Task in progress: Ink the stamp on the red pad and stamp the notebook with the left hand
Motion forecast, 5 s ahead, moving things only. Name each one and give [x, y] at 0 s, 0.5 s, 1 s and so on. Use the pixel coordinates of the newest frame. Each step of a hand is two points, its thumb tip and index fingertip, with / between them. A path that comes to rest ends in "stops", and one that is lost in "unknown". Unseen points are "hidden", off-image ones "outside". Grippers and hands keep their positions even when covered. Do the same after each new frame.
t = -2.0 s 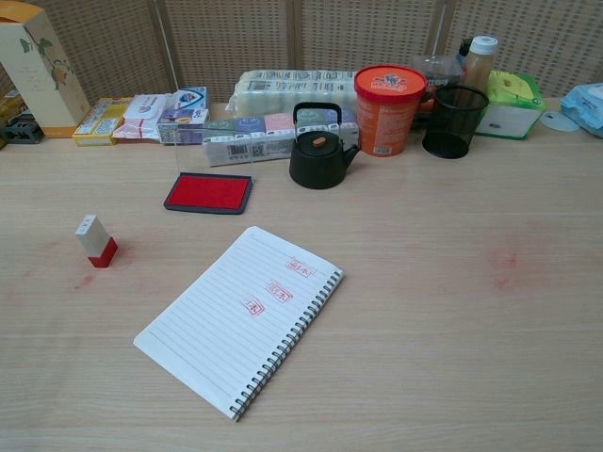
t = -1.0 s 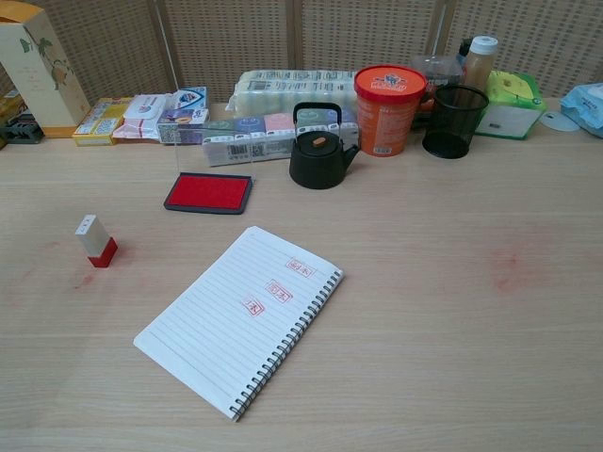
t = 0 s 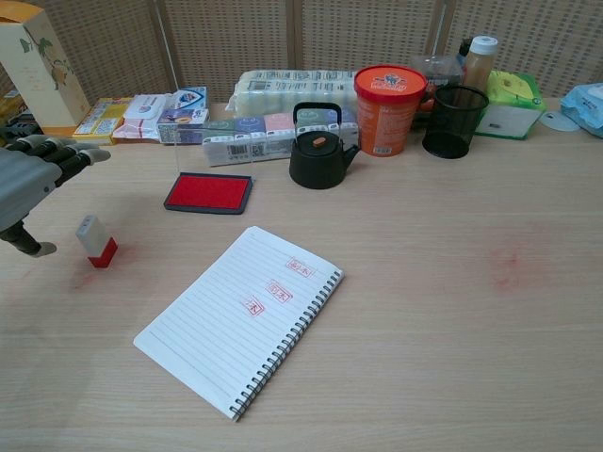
left robot hand: [54, 248]/[108, 154] [79, 250]/[132, 158] [95, 249]/[151, 158] [103, 260]/[158, 168] [65, 246]/[126, 146] [45, 202]/[66, 160] [42, 187]/[44, 178] [30, 205]/[59, 176] [41, 218]/[78, 189] [63, 226]/[98, 205] [74, 230]/[108, 211]

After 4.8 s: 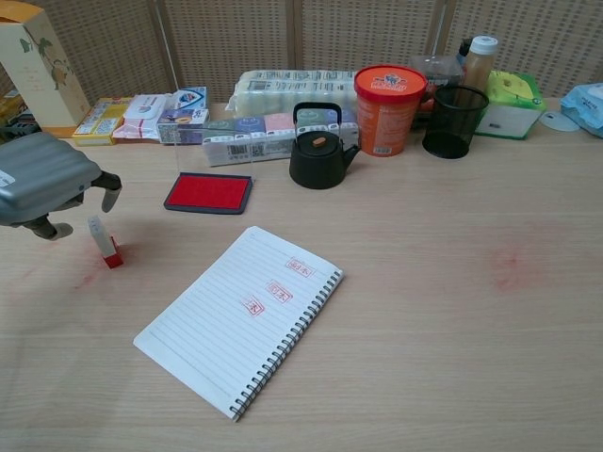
white and red stamp: [106, 243] [106, 243] [106, 243] [106, 242] [107, 239] [107, 234] [110, 211] [141, 174] [175, 172] [185, 179] [187, 182]
left robot hand: [71, 230]/[106, 209] [79, 230]/[112, 214] [87, 231]/[117, 218] [92, 232]/[118, 224] [94, 230]/[111, 228] [93, 224]/[110, 223] [95, 202]/[113, 200] [129, 162]/[146, 162] [166, 159]/[180, 162] [177, 170]/[192, 172] [179, 174]/[194, 175]

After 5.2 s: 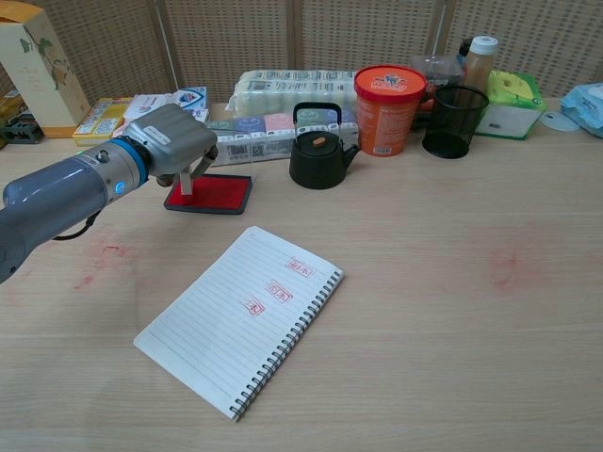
white and red stamp: [187, 183] [185, 179] [196, 168] [234, 199] [248, 232] [252, 241] [253, 241] [252, 236] [242, 194] [224, 174] [211, 252]
left robot hand: [179, 174]/[194, 175] [177, 170]/[192, 172] [186, 157]/[202, 158] [223, 186]/[243, 187] [238, 219]/[257, 222] [243, 229]/[260, 232] [243, 230]/[262, 233] [242, 224]/[260, 227] [228, 181]/[249, 183] [207, 160]/[231, 162] [198, 238]/[219, 241]

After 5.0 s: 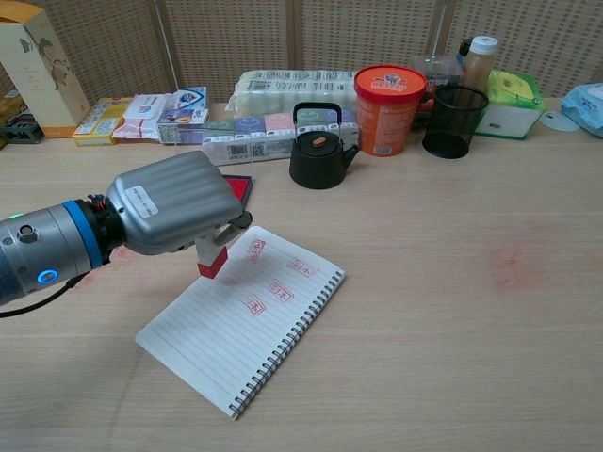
white and red stamp: [211, 252] [220, 266] [224, 267] [224, 267] [222, 267] [214, 197] [193, 270] [191, 298] [196, 299] [196, 296] [195, 277]
left robot hand: [198, 238]/[219, 241] [209, 253]/[229, 255] [213, 257]/[233, 259] [212, 257]/[232, 259] [210, 256]/[230, 259] [195, 183]/[221, 185] [179, 256]/[201, 260] [178, 286]/[199, 288] [183, 290]/[203, 293] [182, 286]/[202, 288] [181, 264]/[202, 267]

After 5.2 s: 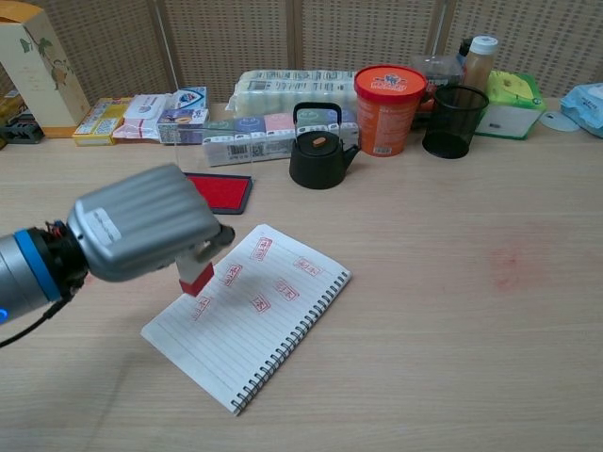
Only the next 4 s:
white and red stamp: [194, 269] [144, 185] [113, 204] [100, 230] [105, 234] stops
left robot hand: [180, 255]/[202, 258] [123, 174]/[149, 173] [96, 194]/[118, 193] [86, 220]/[106, 219] [90, 227]/[110, 221] [89, 224]/[109, 213] [49, 165]/[69, 145] [0, 94]/[18, 62] outside

